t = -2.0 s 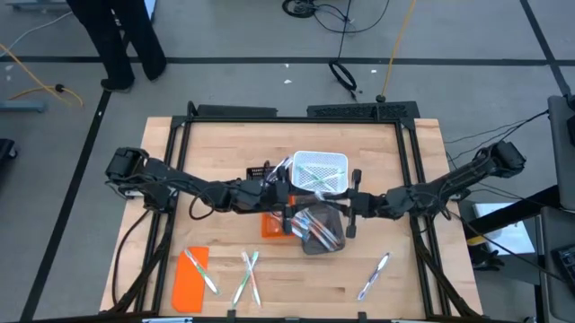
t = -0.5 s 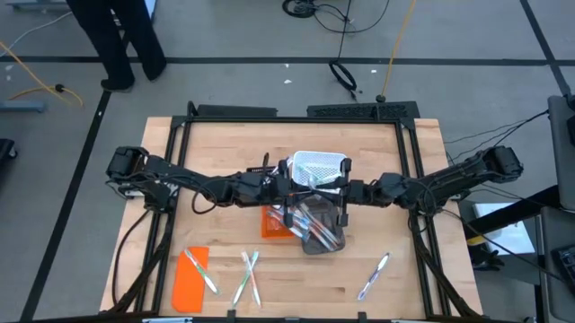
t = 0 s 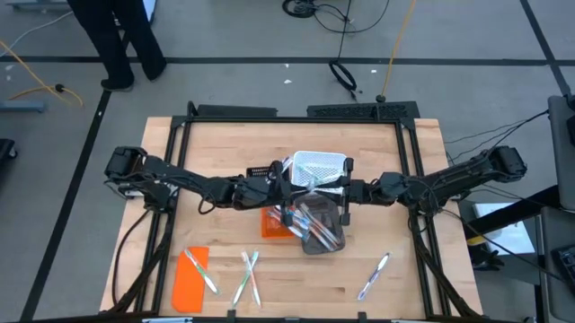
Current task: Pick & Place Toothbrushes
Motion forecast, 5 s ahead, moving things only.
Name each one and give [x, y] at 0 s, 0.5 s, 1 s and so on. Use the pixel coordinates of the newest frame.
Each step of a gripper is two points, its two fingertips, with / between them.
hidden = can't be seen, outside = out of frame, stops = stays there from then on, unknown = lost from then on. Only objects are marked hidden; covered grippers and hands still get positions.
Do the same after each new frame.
blue toothbrush: [311, 188] [291, 214] stops
robot's left gripper: [309, 191]/[309, 191] [284, 205]/[284, 205] [277, 214]/[277, 214] [276, 216]/[275, 218] [276, 215]/[275, 217] [277, 215]/[277, 218] [278, 211]/[277, 221] stops
robot's right gripper: [315, 190]/[315, 187] [322, 190]/[322, 187] [322, 189]/[322, 186] [322, 189]/[322, 186] [322, 189]/[322, 186] [322, 189]/[322, 186] [322, 190]/[322, 187] [339, 232]/[338, 230] [356, 254]/[355, 251] [368, 272]/[367, 265] [376, 285]/[373, 276]

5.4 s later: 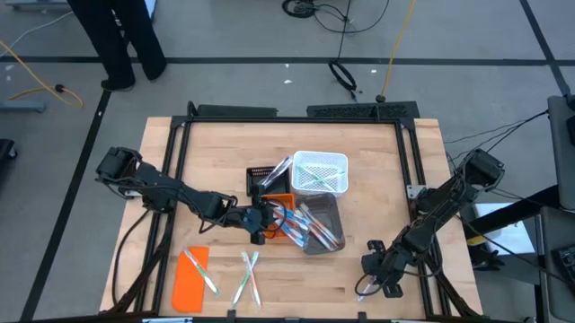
purple toothbrush: [375, 278] [371, 284] [365, 265] [346, 239] [329, 214] [317, 201] [304, 189] [300, 187] [298, 186] [294, 181] [280, 178]
robot's left gripper: [278, 206]/[279, 217] [278, 206]/[279, 217] [279, 206]/[279, 217] [290, 206]/[291, 217] [300, 197]/[302, 210] [303, 189]/[305, 202] [303, 179]/[306, 192] [306, 188]/[306, 190] [305, 187]/[305, 187] [300, 179]/[300, 179] [274, 163]/[274, 163]
robot's right gripper: [375, 284]/[373, 276] [372, 277]/[372, 277] [367, 265]/[367, 265] [348, 239]/[348, 239] [333, 210]/[333, 210] [316, 193]/[316, 193] [306, 188]/[306, 188] [304, 186]/[304, 186] [304, 185]/[304, 185] [304, 190]/[305, 182] [304, 192]/[304, 183]

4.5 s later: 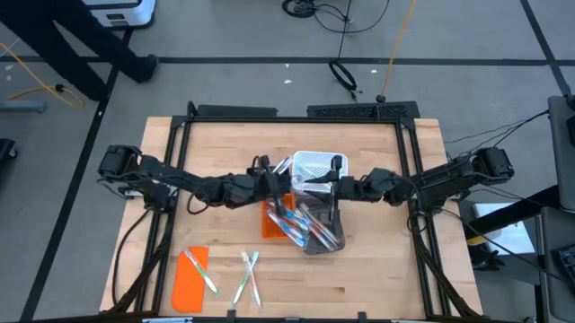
purple toothbrush: [294, 181] [280, 178] [266, 174] stops
robot's left gripper: [300, 179]/[300, 179] [274, 163]/[274, 163] [262, 170]/[262, 170] [260, 173]/[260, 173] [259, 174]/[262, 177] [261, 176]/[264, 181] [246, 211]/[249, 216] [241, 240]/[245, 244] [241, 245]/[245, 249] [243, 248]/[246, 252] [244, 251]/[248, 254]

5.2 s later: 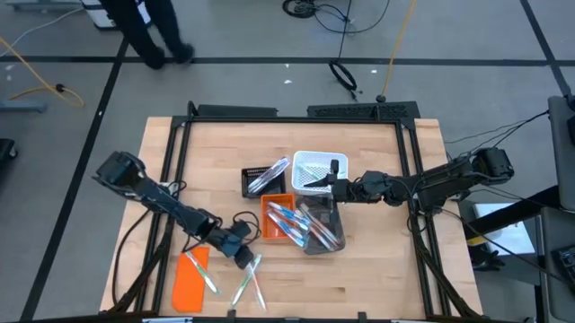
orange toothbrush: [257, 285] [254, 280] [253, 269] [265, 235] [284, 210] [298, 201] [303, 199] [304, 198] [307, 192] [306, 192] [306, 197]
robot's left gripper: [248, 257]/[251, 261] [250, 258]/[250, 258] [255, 247]/[255, 247] [268, 227]/[268, 227] [278, 200]/[278, 200] [292, 186]/[292, 186] [297, 183]/[297, 183] [299, 182]/[299, 182] [304, 182]/[304, 182] [304, 180]/[304, 180] [300, 166]/[302, 174]
robot's right gripper: [304, 195]/[304, 186] [304, 195]/[304, 186] [304, 195]/[304, 186] [304, 196]/[304, 188] [305, 208]/[304, 199] [305, 207]/[304, 198] [303, 199]/[302, 191] [303, 197]/[303, 189] [301, 195]/[301, 187] [301, 191]/[301, 190] [303, 193]/[303, 192]

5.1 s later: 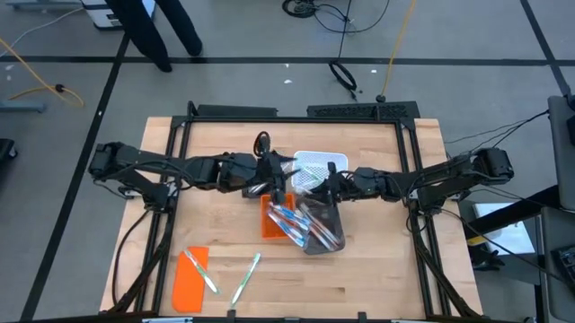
orange toothbrush: [305, 198] [311, 209] [315, 216] [320, 217] stops
robot's left gripper: [298, 160]/[301, 170] [293, 153]/[297, 165] [291, 155]/[295, 167] [290, 155]/[294, 167] [291, 155]/[295, 167] [291, 155]/[295, 167] [290, 156]/[294, 167] [275, 193]/[278, 203] [258, 227]/[263, 236] [246, 248]/[252, 254] [249, 264]/[254, 270]
robot's right gripper: [305, 195]/[305, 194] [312, 211]/[312, 210] [312, 217]/[312, 216] [321, 215]/[321, 215] [323, 217]/[323, 214] [323, 222]/[324, 214] [322, 222]/[323, 212] [321, 220]/[321, 208] stops

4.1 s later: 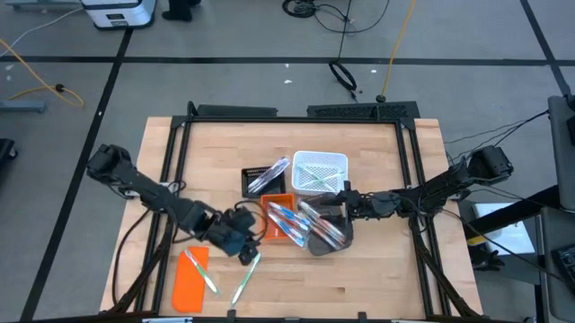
green toothbrush: [246, 280] [246, 280] [246, 280] [246, 280] [251, 274] [263, 258] [283, 224] [294, 201] [301, 184] [307, 177] [309, 174]
robot's left gripper: [256, 234]/[261, 242] [247, 249]/[253, 255] [250, 266]/[256, 272] [249, 266]/[249, 267] [255, 264]/[255, 264] [267, 256]/[267, 256] [285, 220]/[285, 220] [298, 196]/[298, 196] [300, 177]/[300, 177] [305, 174]/[305, 174] [307, 169]/[307, 169]
robot's right gripper: [320, 216]/[320, 204] [320, 216]/[320, 204] [320, 217]/[320, 205] [320, 216]/[320, 204] [320, 216]/[321, 204] [320, 216]/[321, 204] [320, 216]/[320, 204] [318, 206]/[319, 195] [317, 189]/[319, 177] [311, 183]/[314, 171] [311, 183]/[313, 170]

